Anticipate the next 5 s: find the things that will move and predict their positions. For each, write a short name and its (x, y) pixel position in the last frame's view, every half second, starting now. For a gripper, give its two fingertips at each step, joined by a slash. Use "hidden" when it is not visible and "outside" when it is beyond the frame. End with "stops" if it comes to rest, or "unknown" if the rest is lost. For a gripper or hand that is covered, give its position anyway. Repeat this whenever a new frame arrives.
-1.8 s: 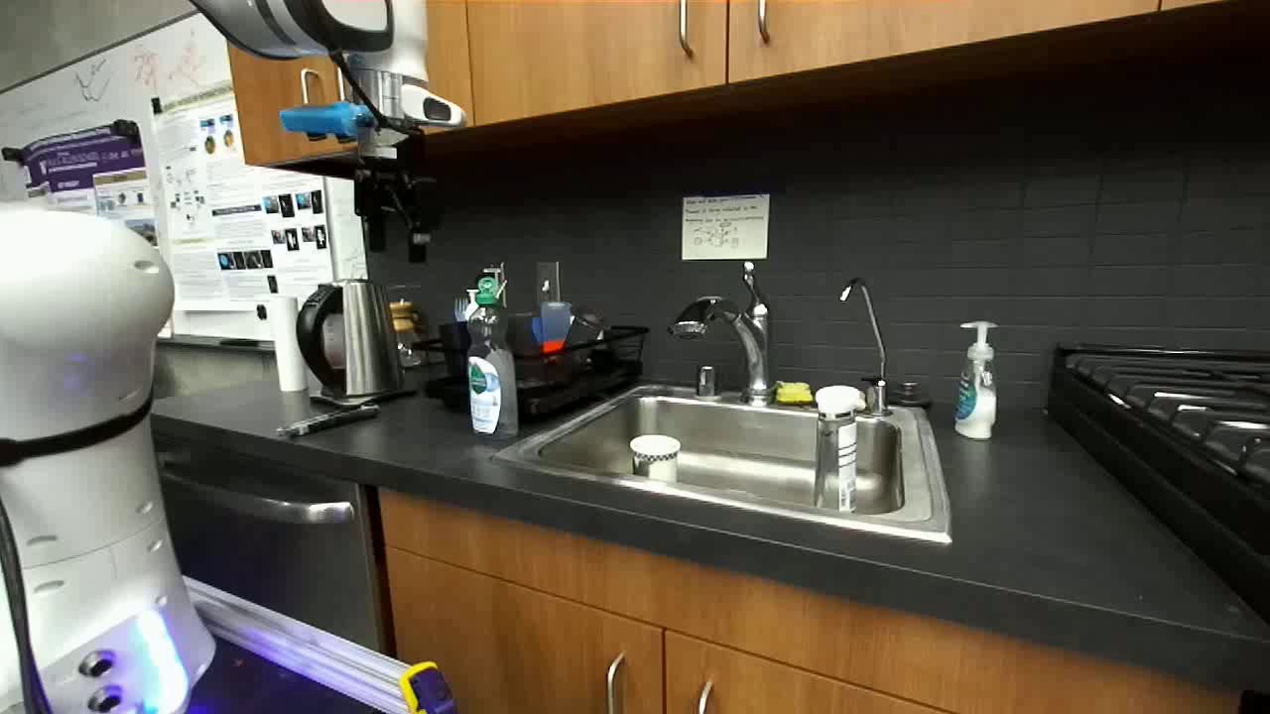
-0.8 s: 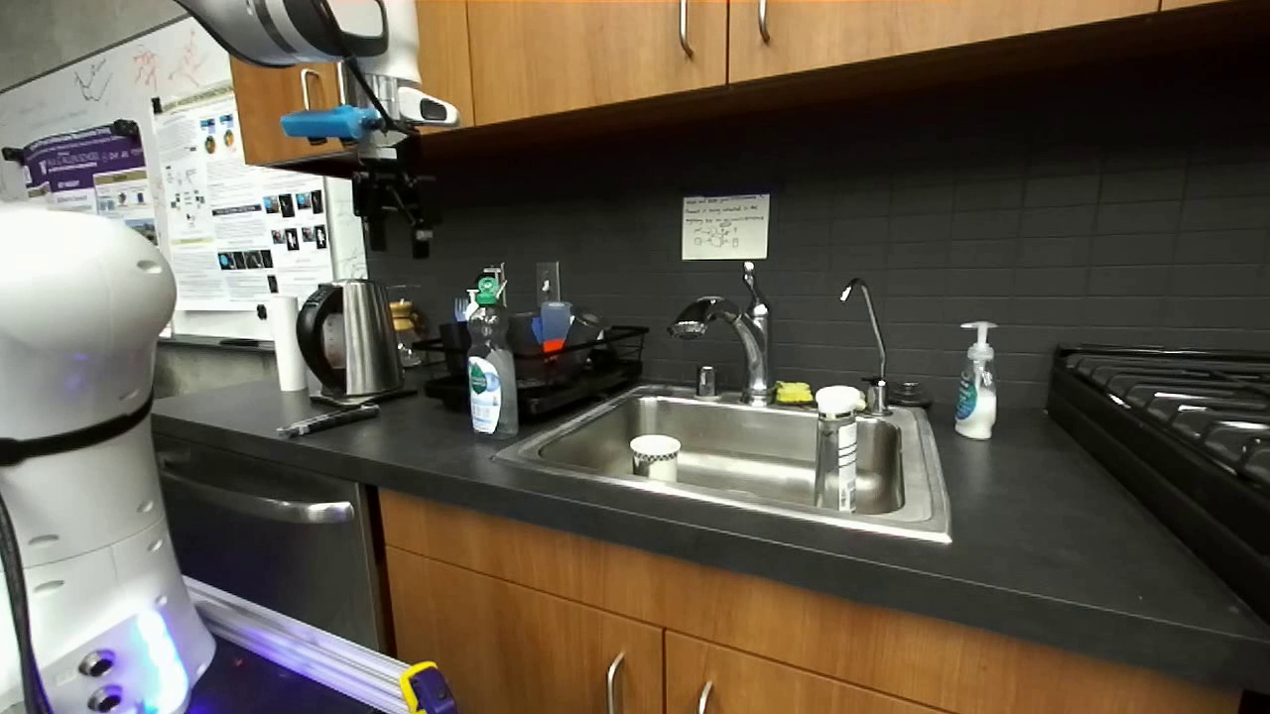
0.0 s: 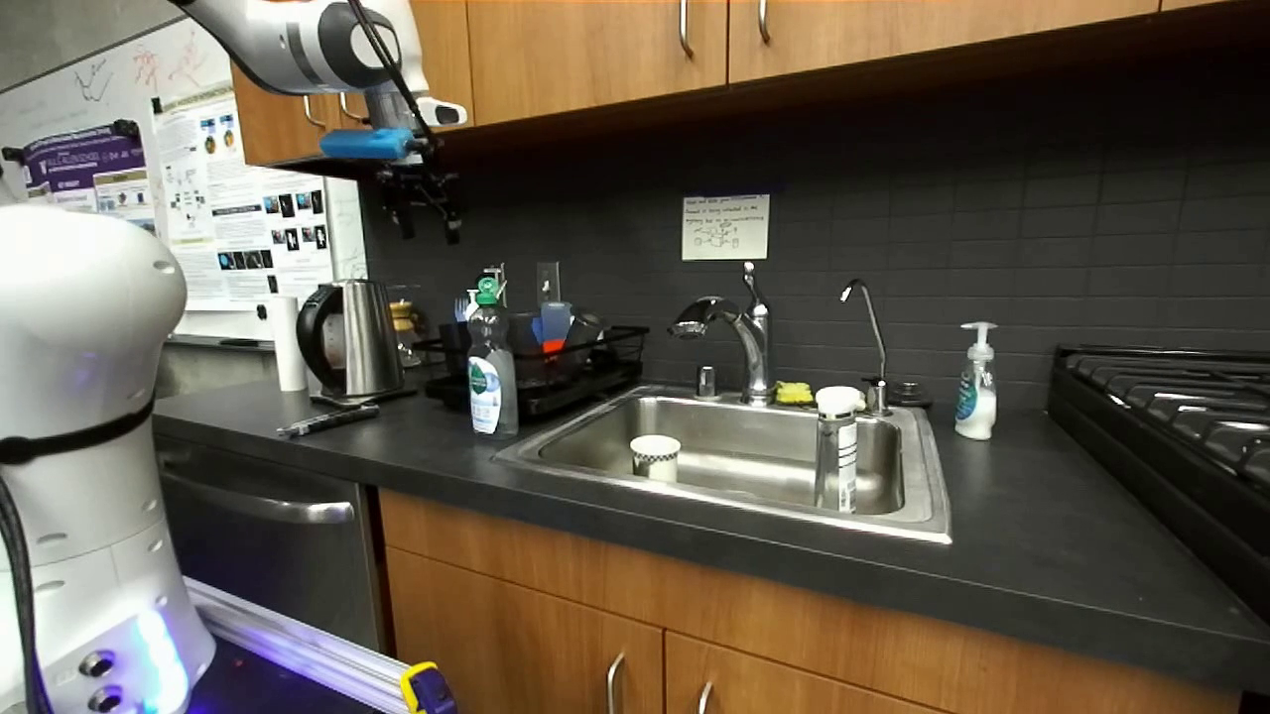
gripper: (453, 246)/(411, 242) (469, 252)/(431, 248) (482, 275)/(448, 269) (494, 283)/(460, 275) (499, 289)/(466, 283) (505, 292)/(472, 286) (512, 295)/(483, 289) (513, 296)/(491, 291) (506, 296)/(497, 294) (501, 293)/(494, 291) (494, 282)/(487, 281)

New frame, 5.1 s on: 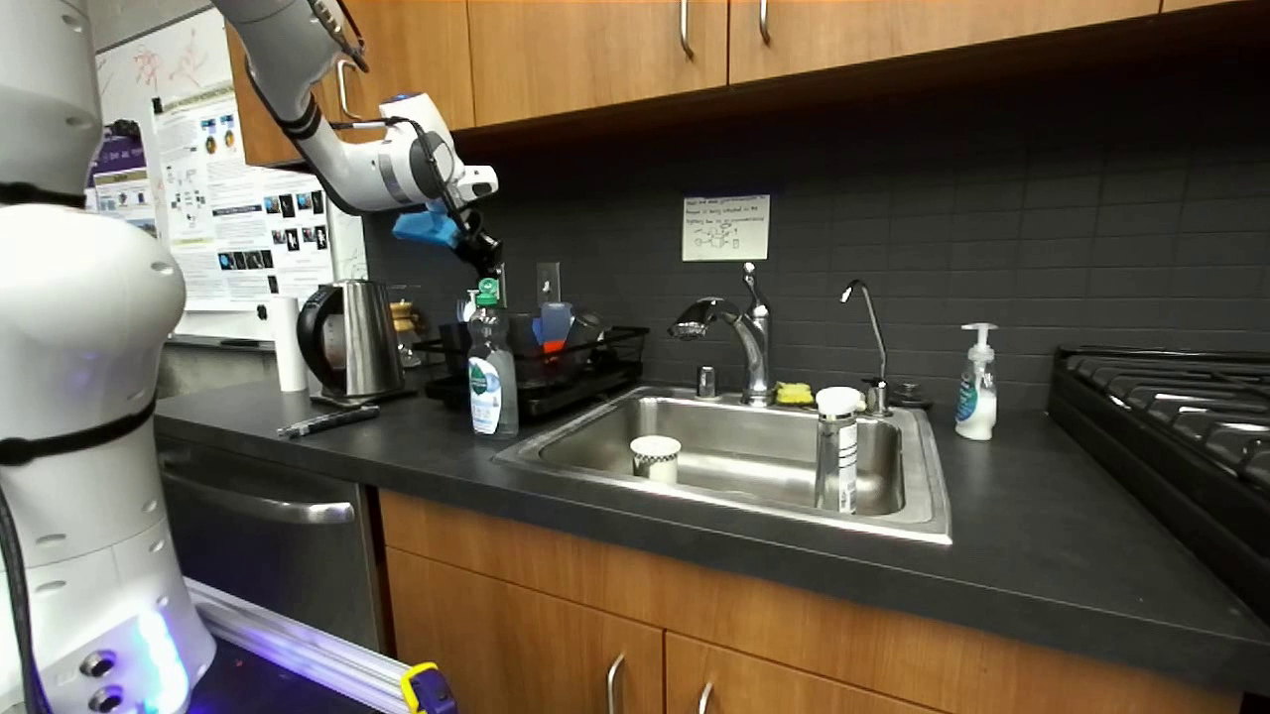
gripper: (493, 280)/(486, 278) (489, 253)/(482, 252) (480, 252)/(468, 250) (478, 266)/(446, 260) (488, 268)/(447, 262) (492, 271)/(449, 265) (496, 277)/(454, 270) (502, 281)/(461, 275) (508, 285)/(467, 278) stops

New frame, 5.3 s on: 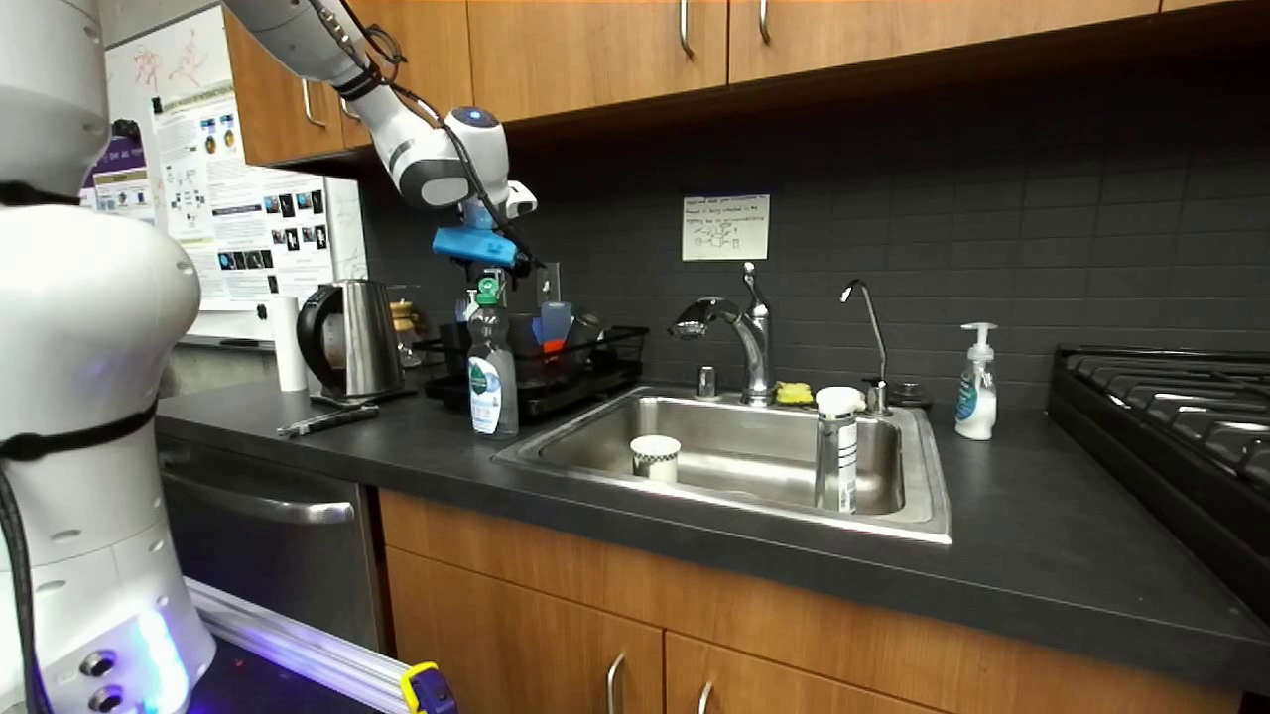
gripper: (512, 288)/(471, 280) (509, 290)/(468, 282) (508, 291)/(467, 283) (504, 293)/(466, 285) (495, 296)/(481, 292) (490, 293)/(487, 293) (487, 289)/(484, 288) (469, 288)/(466, 287) (456, 289)/(455, 289) (471, 289)/(449, 286) (489, 279)/(446, 273)

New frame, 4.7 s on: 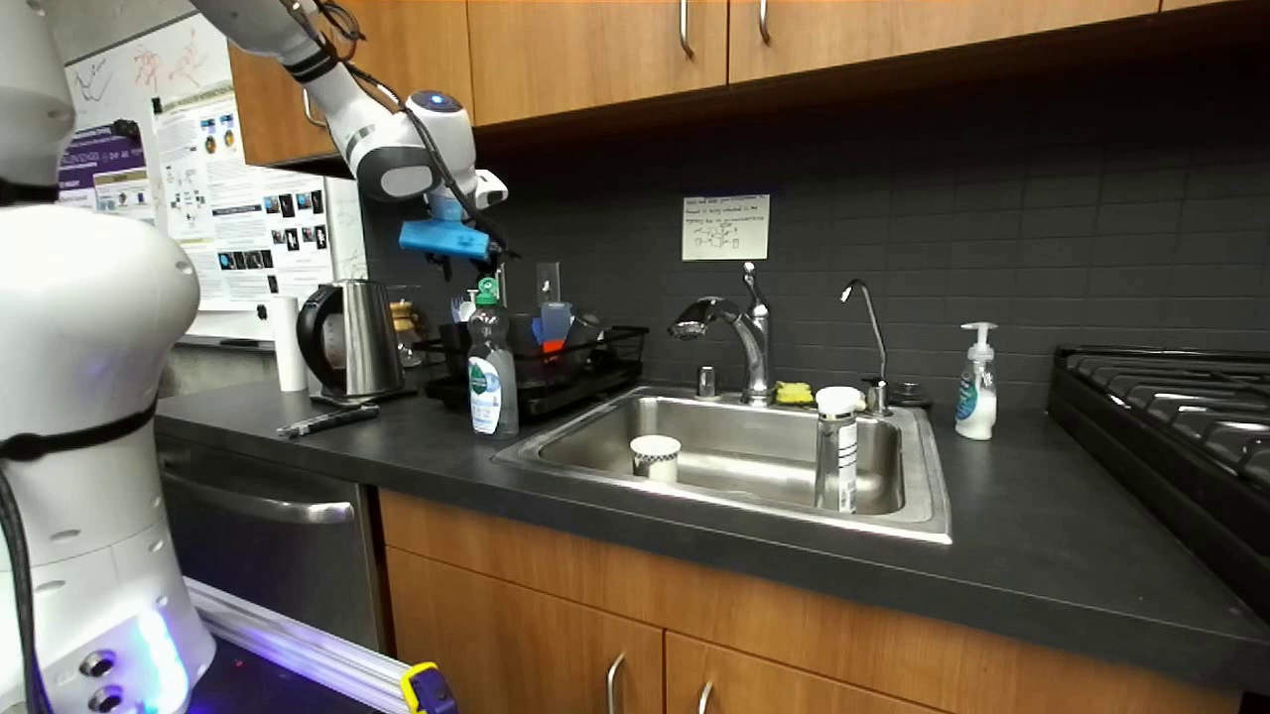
gripper: (482, 285)/(449, 280) (491, 277)/(446, 271) (490, 283)/(446, 277) (494, 290)/(452, 283) (500, 291)/(458, 284) (499, 292)/(458, 284) (493, 293)/(452, 284) (483, 295)/(458, 290) (474, 295)/(471, 295) (475, 295)/(473, 295) (469, 284)/(467, 283)

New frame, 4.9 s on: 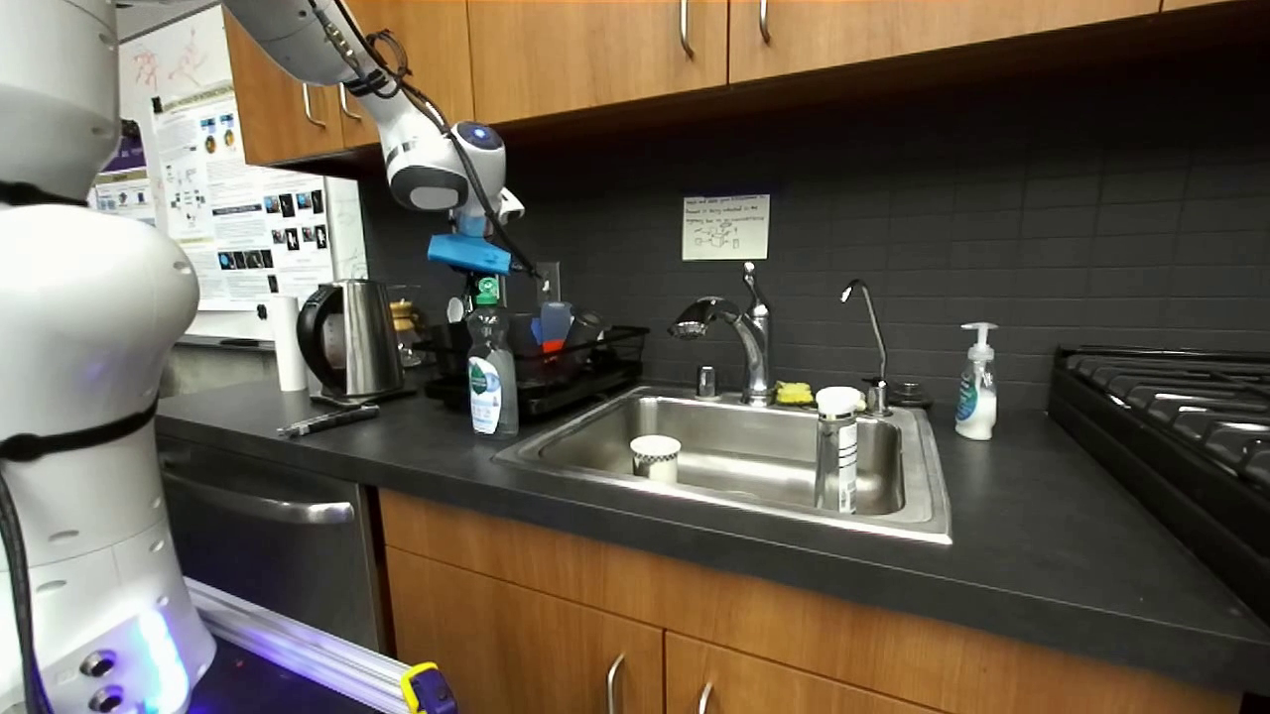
metal table knife: (456, 329) (447, 322) (441, 315) (432, 309) (424, 307) (418, 309) (412, 308) (408, 300) (404, 285) (399, 275) (387, 272)
white plastic spoon: (458, 337) (447, 335) (441, 335) (434, 335) (427, 335) (423, 337) (420, 337) (417, 336) (411, 330) (399, 341) (369, 420)
gripper: (470, 286)/(468, 286) (459, 271)/(456, 271) (452, 265)/(449, 264) (439, 258)/(437, 257) (422, 260)/(418, 259) (411, 267)/(408, 267) (406, 267)/(403, 267) (403, 256)/(400, 257) (398, 241)/(395, 241) (397, 230)/(394, 230) (385, 227)/(382, 227)

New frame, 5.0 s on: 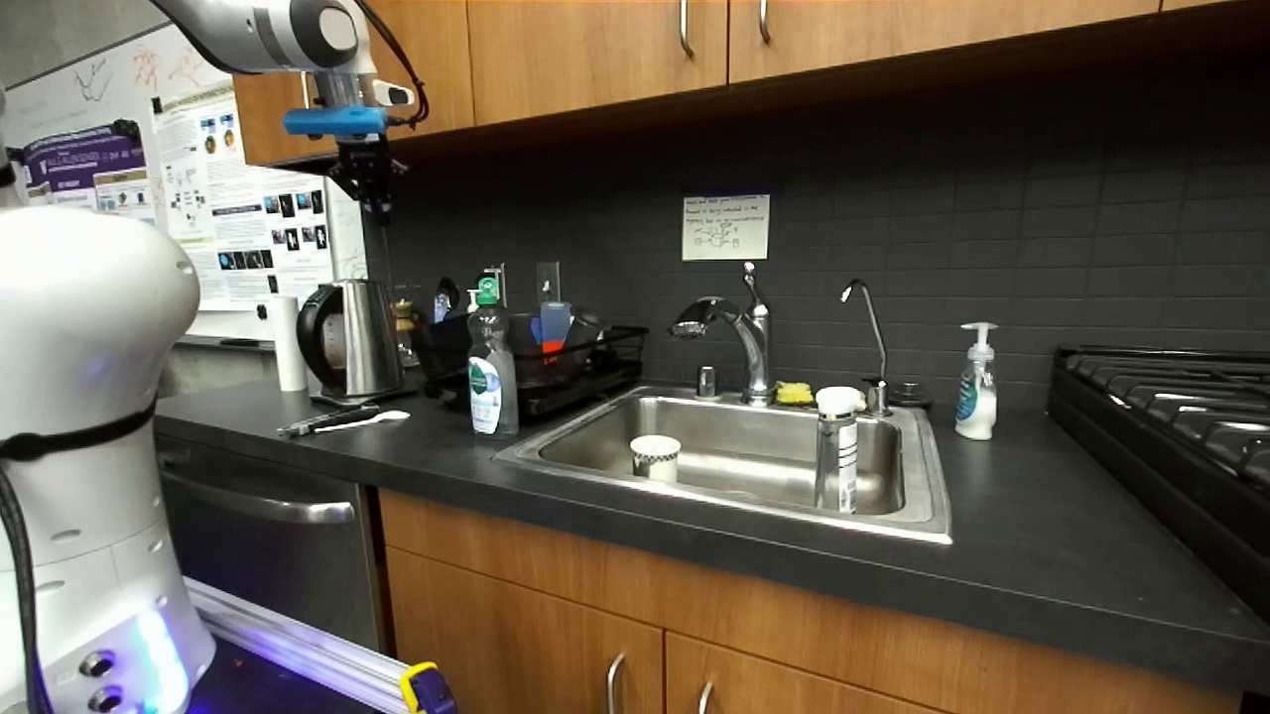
metal table knife: (387, 272) (368, 267) (347, 278) (335, 303) (322, 328) (311, 349) (310, 360) (317, 365) (326, 375) (329, 414) (327, 420)
gripper: (385, 227)/(382, 227) (367, 217)/(364, 217) (344, 225)/(341, 225) (336, 256)/(332, 255) (334, 289)/(331, 288) (322, 305)/(319, 304) (326, 317)/(323, 316) (334, 322)/(331, 321) (345, 326)/(342, 325) (351, 332)/(349, 332) (353, 337)/(351, 336)

